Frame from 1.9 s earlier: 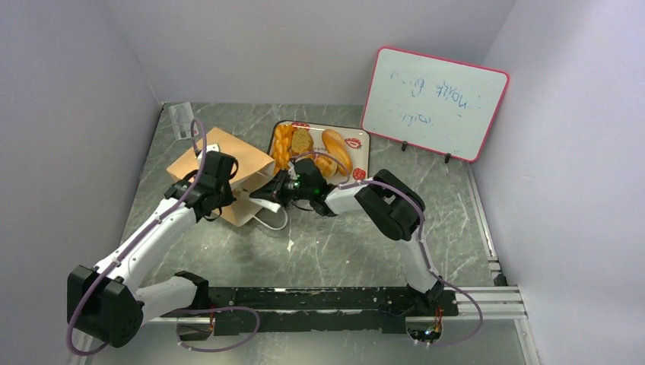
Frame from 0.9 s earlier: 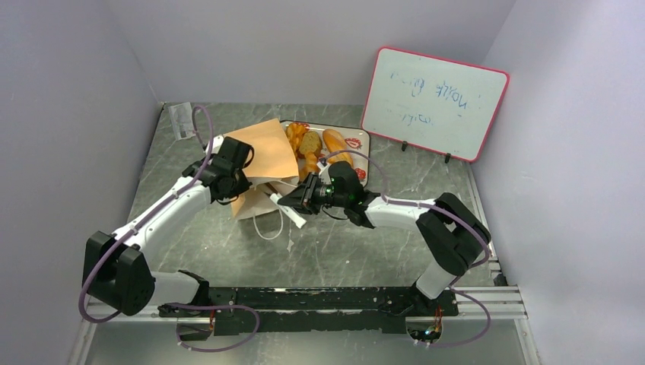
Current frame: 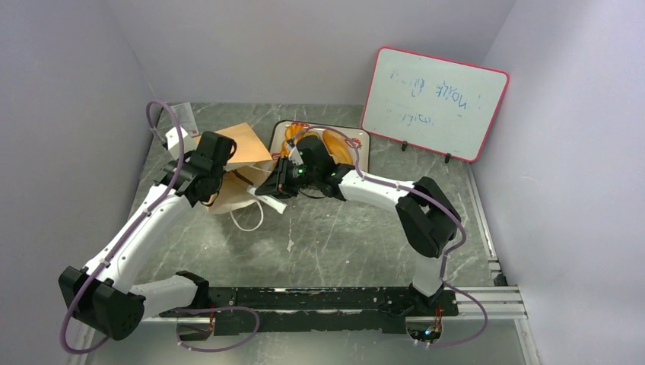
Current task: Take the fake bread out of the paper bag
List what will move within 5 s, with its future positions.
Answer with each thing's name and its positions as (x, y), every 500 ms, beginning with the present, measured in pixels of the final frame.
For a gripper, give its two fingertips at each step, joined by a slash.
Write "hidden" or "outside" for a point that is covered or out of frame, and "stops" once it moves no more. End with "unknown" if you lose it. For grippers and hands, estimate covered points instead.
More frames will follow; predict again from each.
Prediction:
brown paper bag: (235, 168) (237, 168) (240, 168) (240, 174) (240, 181) (236, 184) (227, 182) (242, 179) (258, 177) stops
white-handled metal tongs: (254, 191) (263, 192) (272, 192) (270, 193) (266, 193) (262, 194) (259, 195) (274, 200) (290, 206) (294, 208) (298, 209)
robot's left gripper: (204, 175)/(207, 173) (208, 168)/(210, 166) (201, 172)/(204, 170) (207, 183)/(209, 180) (214, 199)/(216, 197) (214, 202)/(216, 200) (217, 202)/(220, 200) (224, 202)/(226, 200) (233, 198)/(235, 196) (232, 195)/(235, 193) (222, 198)/(224, 196)
robot's right gripper: (259, 193)/(261, 195) (267, 195)/(271, 195) (278, 196)/(282, 196) (283, 197)/(287, 197) (283, 201)/(286, 203) (264, 194)/(267, 197) (268, 199)/(271, 203) (279, 199)/(282, 202) (299, 208)/(304, 211) (301, 209)/(309, 213) (306, 211)/(314, 214)

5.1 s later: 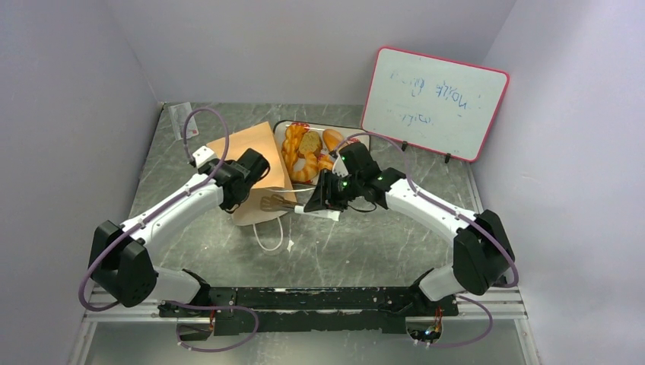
brown paper bag: (253, 173) (263, 172) (263, 172) (249, 176) (240, 178) (234, 178) (231, 178) (230, 176) (229, 174) (226, 171) (216, 169)
white-handled metal tongs: (299, 210) (306, 213) (315, 217) (322, 220) (325, 220) (322, 216) (310, 212) (275, 211) (251, 206) (239, 197) (232, 196)
robot's left gripper: (221, 198)/(224, 196) (229, 194)/(231, 192) (223, 193)/(225, 191) (209, 197)/(211, 195) (200, 196)/(202, 194) (199, 197)/(201, 194) (205, 198)/(207, 196) (210, 196)/(212, 194) (214, 195)/(217, 193) (218, 194)/(220, 192) (220, 193)/(223, 191)
robot's right gripper: (306, 210)/(313, 212) (313, 212)/(320, 214) (323, 218)/(331, 220) (326, 222)/(333, 223) (334, 228)/(341, 229) (334, 224)/(339, 225) (319, 209)/(324, 211) (284, 209)/(289, 211) (252, 204)/(256, 208) (244, 195)/(248, 201) (238, 197)/(242, 205)

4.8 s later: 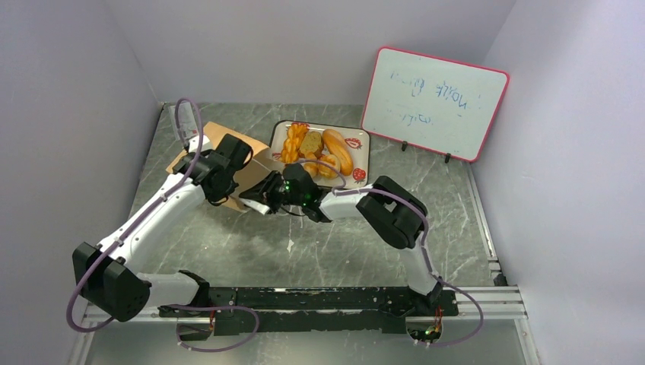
brown paper bag: (220, 166) (208, 174) (203, 176) (202, 180) (202, 185) (204, 185) (201, 186) (192, 188) (188, 191) (190, 193) (202, 189)
white-handled metal tongs: (235, 196) (226, 198) (223, 201) (233, 204) (253, 206) (238, 209) (225, 209) (215, 206) (222, 205) (247, 205) (268, 206)
robot's left gripper: (219, 193)/(222, 191) (222, 198)/(225, 197) (221, 201)/(224, 200) (217, 204)/(220, 202) (208, 211)/(211, 210) (211, 214)/(214, 212) (215, 208)/(218, 206) (220, 210)/(223, 209) (219, 214)/(222, 213) (211, 215)/(214, 213) (212, 211)/(215, 209)
robot's right gripper: (241, 195)/(245, 203) (229, 199)/(233, 207) (222, 204)/(225, 208) (238, 214)/(240, 216) (261, 207)/(263, 210) (247, 205)/(251, 210) (226, 212)/(232, 219) (212, 203)/(217, 211) (218, 217)/(219, 220) (248, 206)/(250, 210) (272, 210)/(274, 213)

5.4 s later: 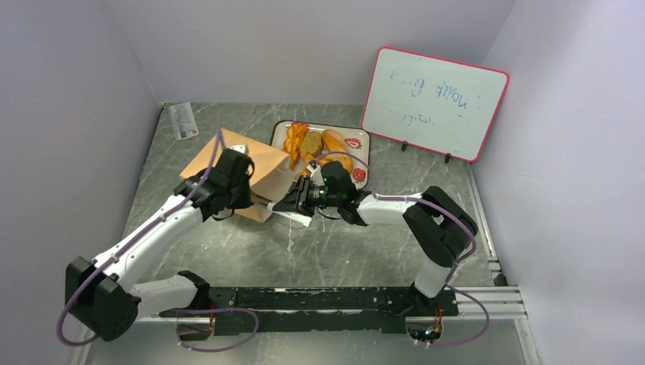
brown paper bag: (238, 174) (248, 179) (241, 181) (233, 183) (232, 183) (230, 181) (224, 180) (222, 183) (222, 188) (224, 191) (222, 194)
white-handled metal tongs: (272, 207) (268, 207) (263, 210) (258, 213) (264, 216) (270, 217) (271, 217) (266, 211) (259, 203) (255, 203) (249, 200)
robot's left gripper: (246, 200)/(249, 200) (228, 221)/(261, 216) (224, 213)/(260, 204) (229, 201)/(264, 201) (229, 202)/(262, 204) (231, 199)/(261, 203) (240, 190)/(249, 191) (233, 196)/(235, 197) (238, 192)/(241, 193) (244, 191)/(247, 192) (244, 194)/(247, 194)
robot's right gripper: (274, 209)/(276, 211) (272, 210)/(275, 212) (261, 213)/(264, 215) (261, 215)/(264, 217) (268, 218)/(270, 220) (274, 220)/(276, 223) (275, 220)/(278, 222) (274, 216)/(276, 218) (261, 202)/(263, 204) (258, 205)/(261, 208) (253, 202)/(257, 207)

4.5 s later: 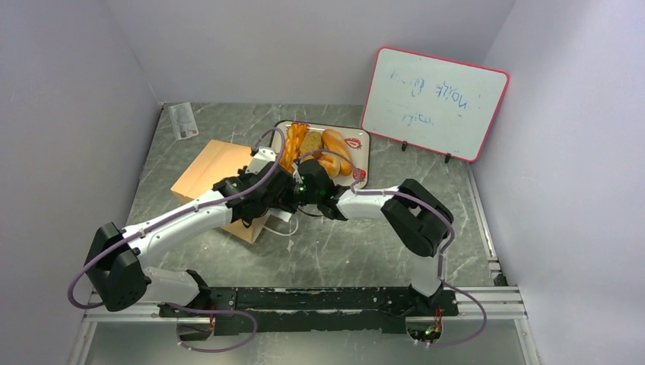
brown paper bag: (224, 191) (222, 194) (220, 198) (218, 201) (213, 205) (212, 212) stops
white-handled metal tongs: (255, 203) (249, 200) (244, 198) (232, 195) (230, 202) (244, 210) (269, 215) (293, 223) (298, 226) stops
robot's left gripper: (244, 191)/(247, 192) (244, 194)/(247, 194) (246, 197)/(249, 197) (245, 197)/(248, 198) (242, 194)/(245, 195) (237, 196)/(240, 196) (235, 191)/(238, 191) (246, 201)/(261, 204) (246, 217)/(277, 228) (241, 212)/(269, 223) (226, 214)/(250, 222)
robot's right gripper: (258, 205)/(261, 207) (253, 202)/(257, 207) (245, 197)/(250, 203) (230, 200)/(236, 206) (219, 220)/(220, 221) (243, 217)/(245, 218) (275, 216)/(276, 217) (299, 227)/(301, 228) (300, 229)/(302, 231) (299, 231)/(301, 232) (303, 234)/(304, 236)

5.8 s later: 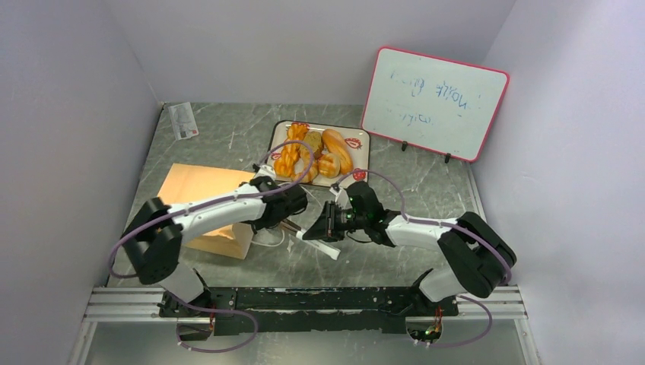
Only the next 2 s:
brown paper bag: (206, 210) (209, 207) (220, 206) (235, 208) (238, 209)
robot's left gripper: (229, 210)/(232, 211) (231, 201)/(234, 202) (260, 197)/(263, 198) (286, 226)/(289, 227) (266, 220)/(269, 219)
robot's right gripper: (304, 237)/(306, 238) (310, 234)/(311, 234) (301, 240)/(303, 240) (296, 240)/(297, 240) (290, 246)/(292, 247)

